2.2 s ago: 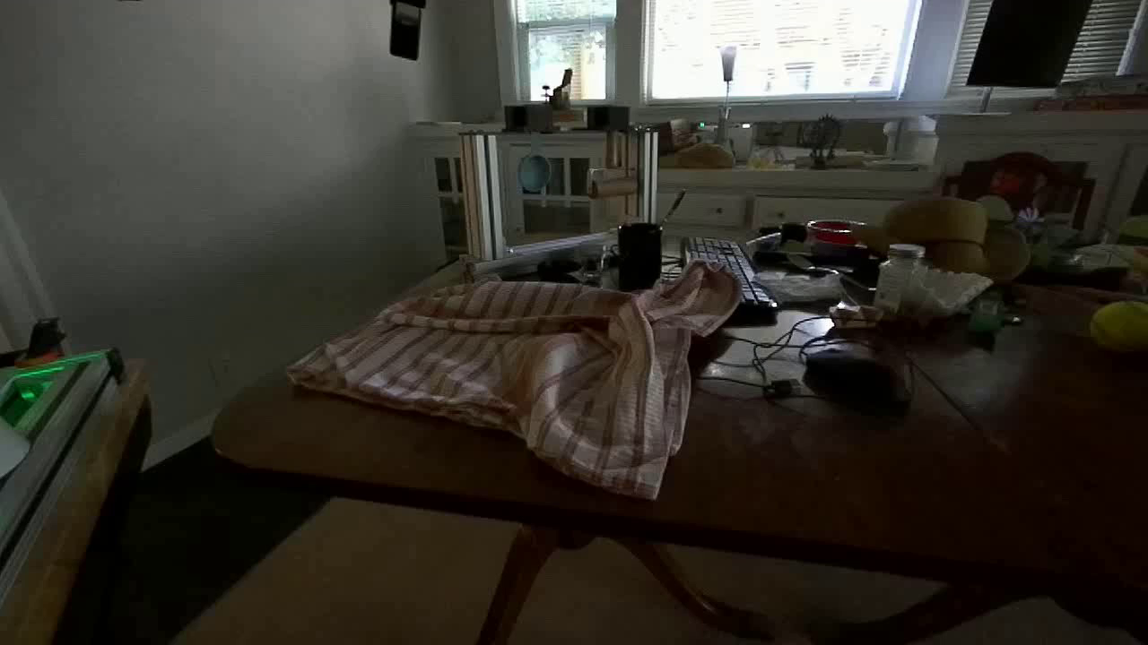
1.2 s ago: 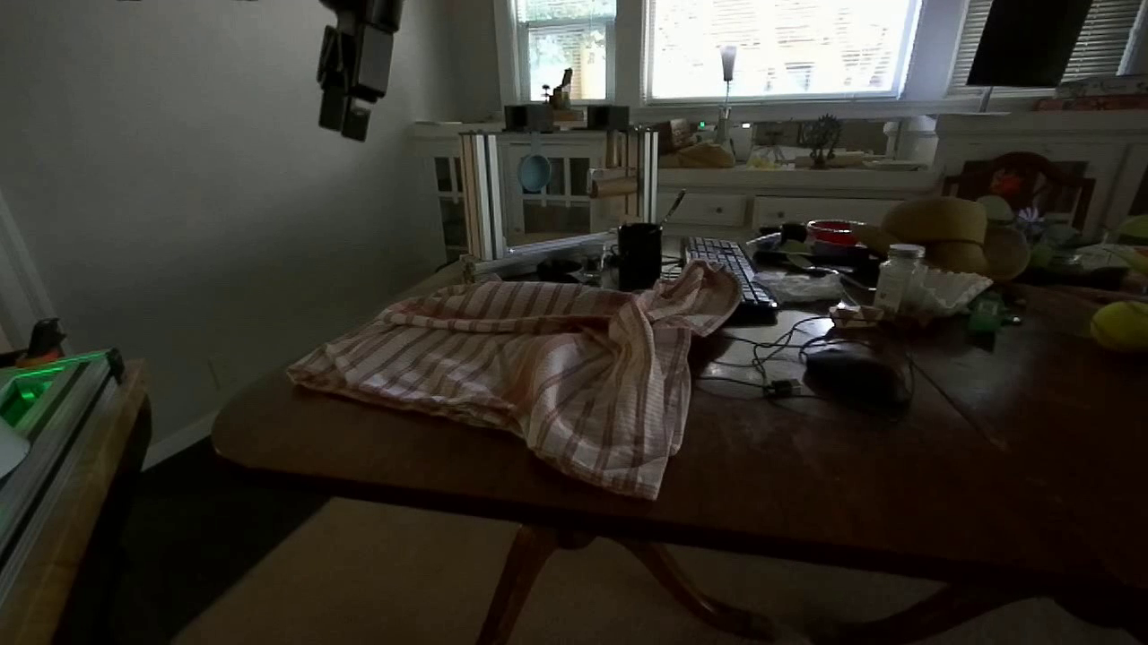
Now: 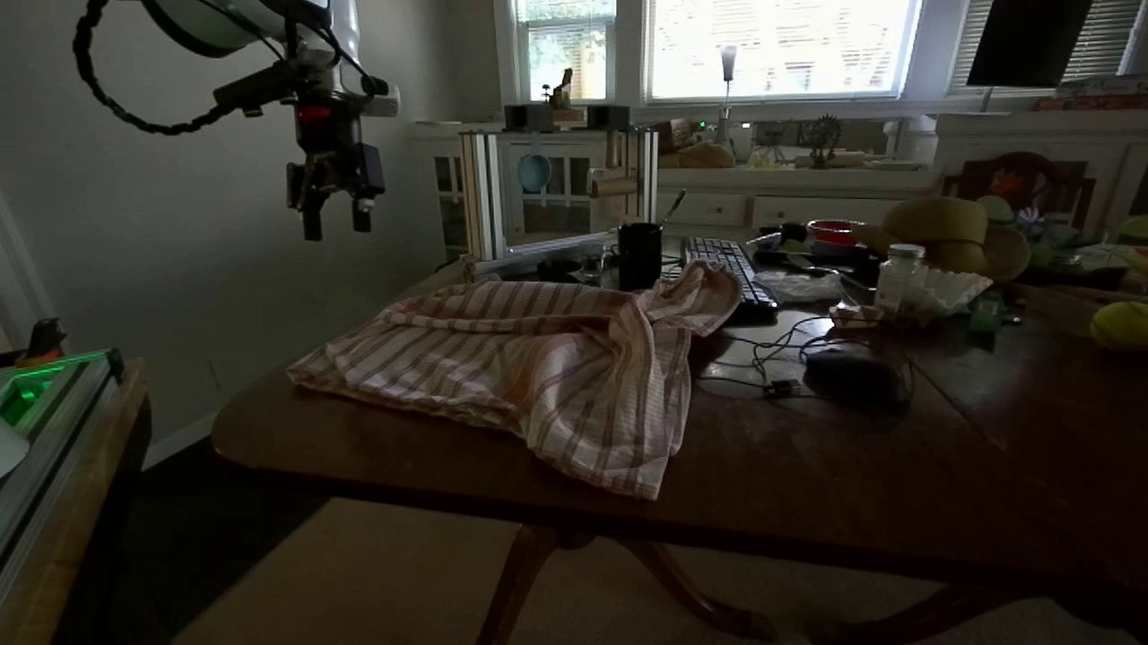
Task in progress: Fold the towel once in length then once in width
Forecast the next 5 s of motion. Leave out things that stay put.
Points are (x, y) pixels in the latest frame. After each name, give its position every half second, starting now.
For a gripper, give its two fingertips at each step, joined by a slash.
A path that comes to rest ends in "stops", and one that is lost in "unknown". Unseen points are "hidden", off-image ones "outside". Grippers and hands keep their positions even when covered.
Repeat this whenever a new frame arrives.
red and white striped towel: (535, 360) (535, 360) (535, 360) (535, 360) (535, 360) (533, 359) (526, 355) (519, 346) (524, 327) (537, 282) (550, 297)
gripper: (364, 231)/(317, 240) (389, 248)/(353, 265) (399, 276)/(377, 296) (407, 290)/(390, 309) (427, 296)/(414, 309) (424, 306)/(423, 307) (426, 281)/(425, 281) (430, 248)/(428, 248) (473, 193)/(471, 193) (543, 70)/(541, 70) (589, 104)/(586, 104)

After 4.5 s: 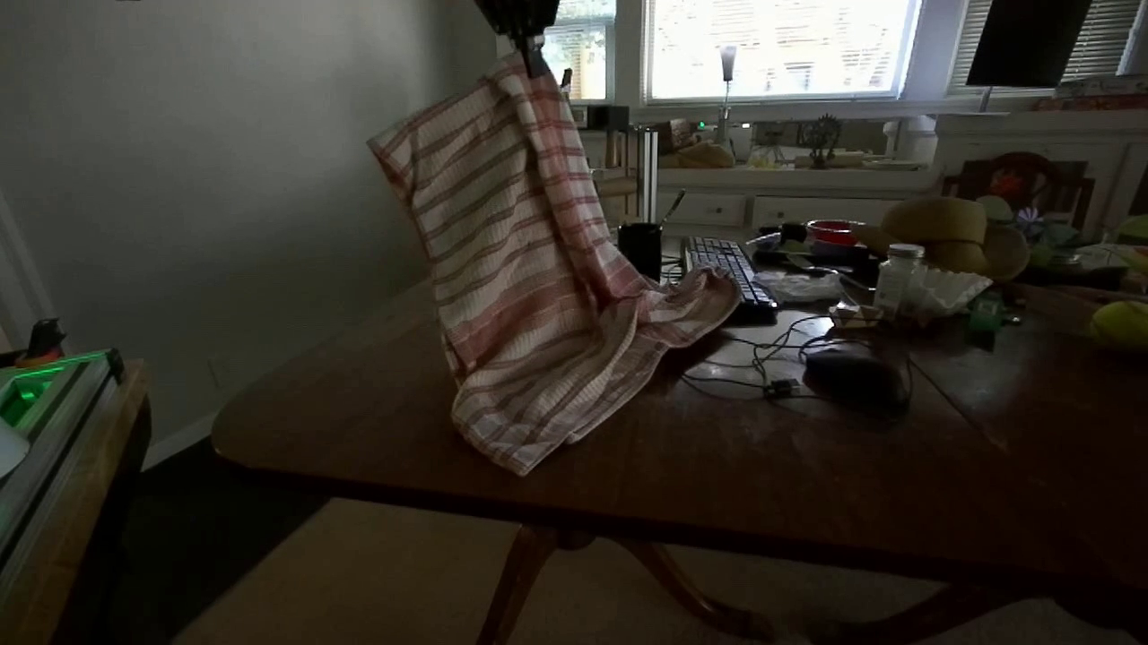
red and white striped towel: (536, 281) (549, 296) (561, 310) (568, 330) (574, 349) stops
gripper: (537, 78)/(534, 78) (590, 95)/(587, 95) (568, 156)/(566, 155) (593, 205)/(591, 204) (578, 280)/(576, 279) (563, 338)/(561, 336) (558, 363)/(556, 361) (565, 303)/(544, 290) (523, 214)/(506, 188) (464, 269)/(493, 212) (464, 287)/(501, 221)

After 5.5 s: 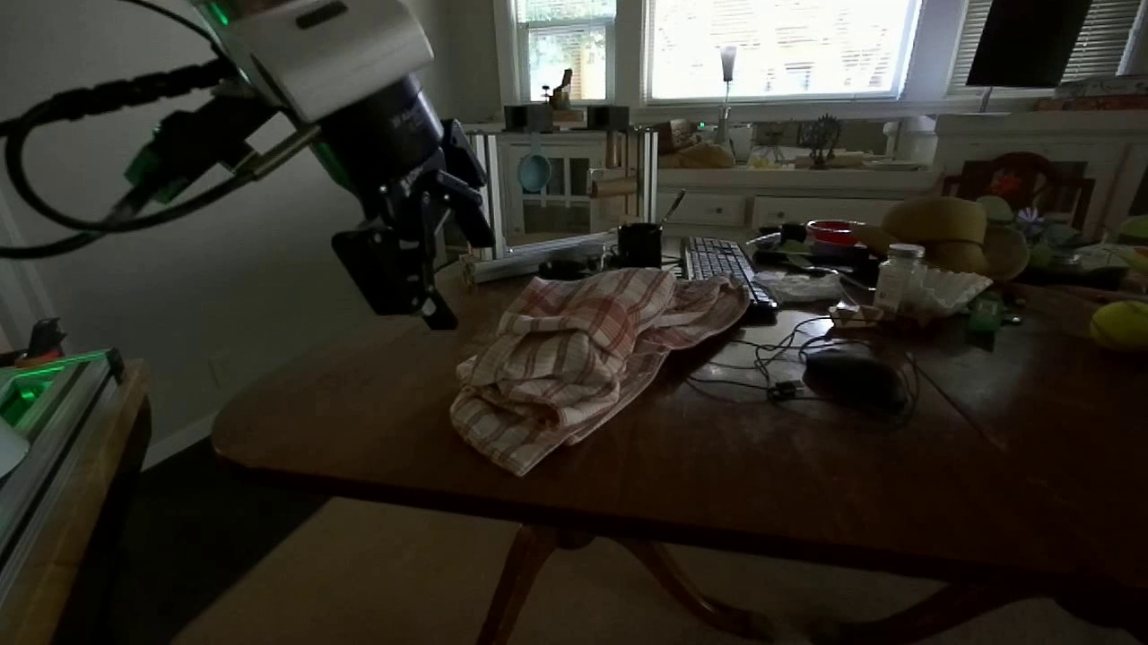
red and white striped towel: (576, 357) (576, 357) (576, 357) (578, 355) (590, 347) (592, 337) (593, 328) (593, 320) (578, 333) (573, 352) (619, 310)
gripper: (446, 327)/(480, 253) (411, 423)/(453, 341) (450, 447)/(481, 364) (488, 462)/(509, 381) (512, 436)/(522, 366) (526, 406)/(529, 379) (518, 381)/(518, 372) (513, 341)/(512, 333) (512, 343)/(513, 334) (522, 363)/(523, 354) (587, 270)/(587, 265)

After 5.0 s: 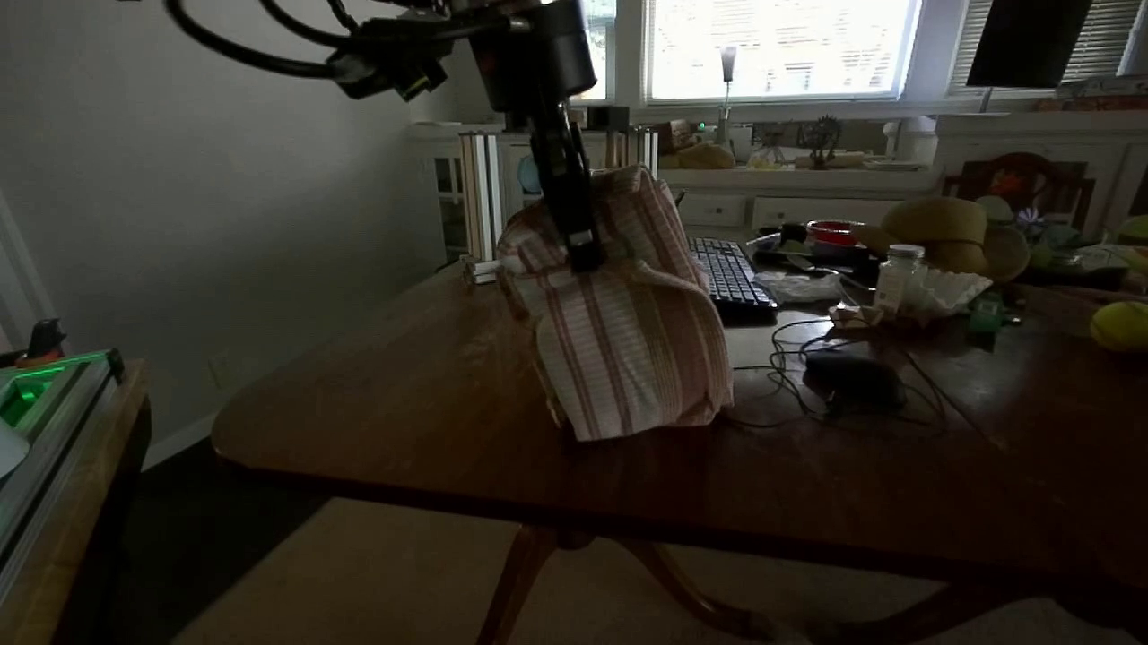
red and white striped towel: (619, 310) (627, 315) (645, 334) (653, 353) (658, 351) (657, 350) (657, 349) (657, 349) (657, 353) stops
gripper: (587, 270)/(587, 265) (595, 260)/(593, 256) (634, 295)/(631, 290) (644, 337)/(642, 332) (655, 332)/(646, 318) (670, 258)/(645, 231) (675, 226)/(650, 206) (660, 261)/(654, 255) (670, 315)/(670, 314) (680, 360)/(680, 359) (682, 361)/(681, 361)

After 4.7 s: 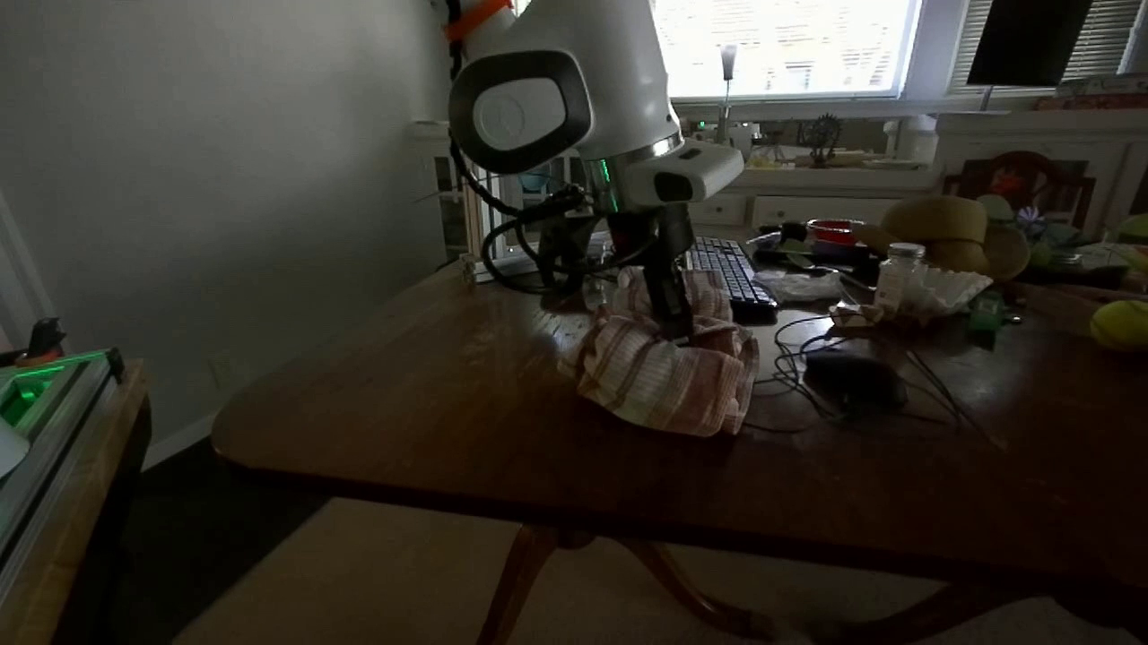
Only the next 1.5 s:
gripper: (681, 360)/(681, 360) (681, 363)/(681, 362) (678, 352)/(677, 351) (667, 314)/(656, 295)

